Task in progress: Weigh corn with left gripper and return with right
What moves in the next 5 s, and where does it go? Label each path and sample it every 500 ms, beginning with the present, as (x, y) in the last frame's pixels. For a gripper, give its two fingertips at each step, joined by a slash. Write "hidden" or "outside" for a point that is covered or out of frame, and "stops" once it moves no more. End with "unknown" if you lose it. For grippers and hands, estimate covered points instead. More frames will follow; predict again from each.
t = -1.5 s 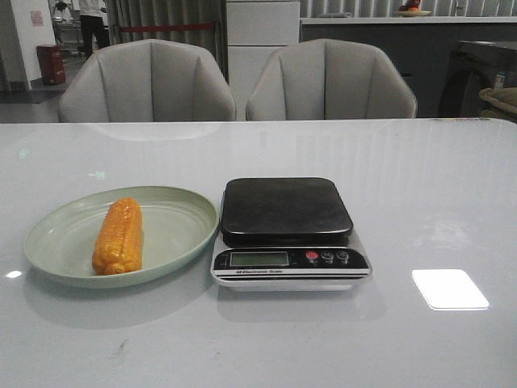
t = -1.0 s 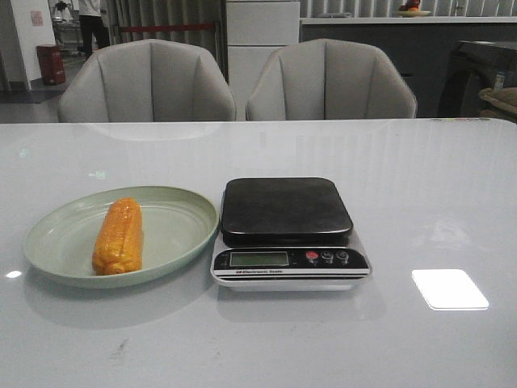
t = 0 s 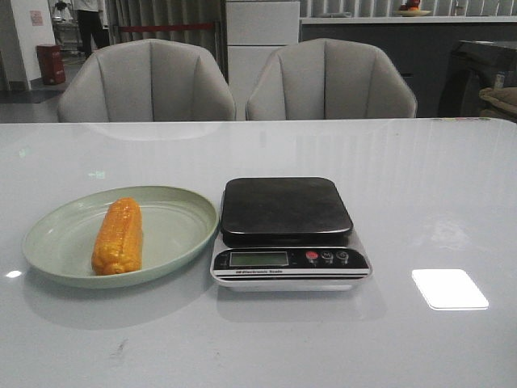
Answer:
orange corn cob: (119, 237) (119, 237) (119, 237) (119, 237) (119, 237) (119, 237) (136, 231) (212, 175) (275, 198) stops
robot's left gripper: outside outside outside outside outside/(50, 144) (84, 233)/(139, 230) (127, 255)/(157, 253) (214, 189)/(240, 187) (274, 215)/(303, 212) (260, 211)/(309, 205) (207, 111)/(262, 102)

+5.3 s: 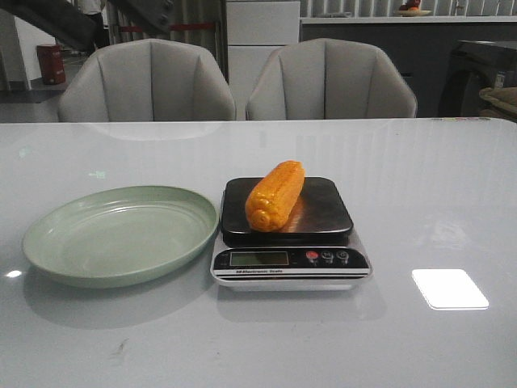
orange corn cob: (275, 196) (275, 196) (275, 196) (275, 196) (275, 196) (275, 196) (275, 196) (275, 196) (275, 196) (274, 193) (198, 205)
robot's left gripper: (110, 44)/(170, 33) outside stops
robot's right gripper: outside outside outside outside outside outside outside (341, 60)/(413, 79) (248, 152)/(312, 163) (255, 215)/(300, 223) (176, 185)/(221, 194)

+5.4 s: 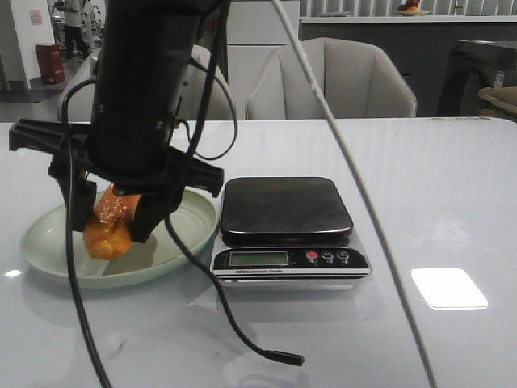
orange corn cob: (113, 221) (114, 237) (112, 237) stops
robot's right gripper: (85, 232)/(135, 242) (110, 215)/(169, 228) (268, 117)/(323, 120) (382, 92)/(442, 92) outside outside stops

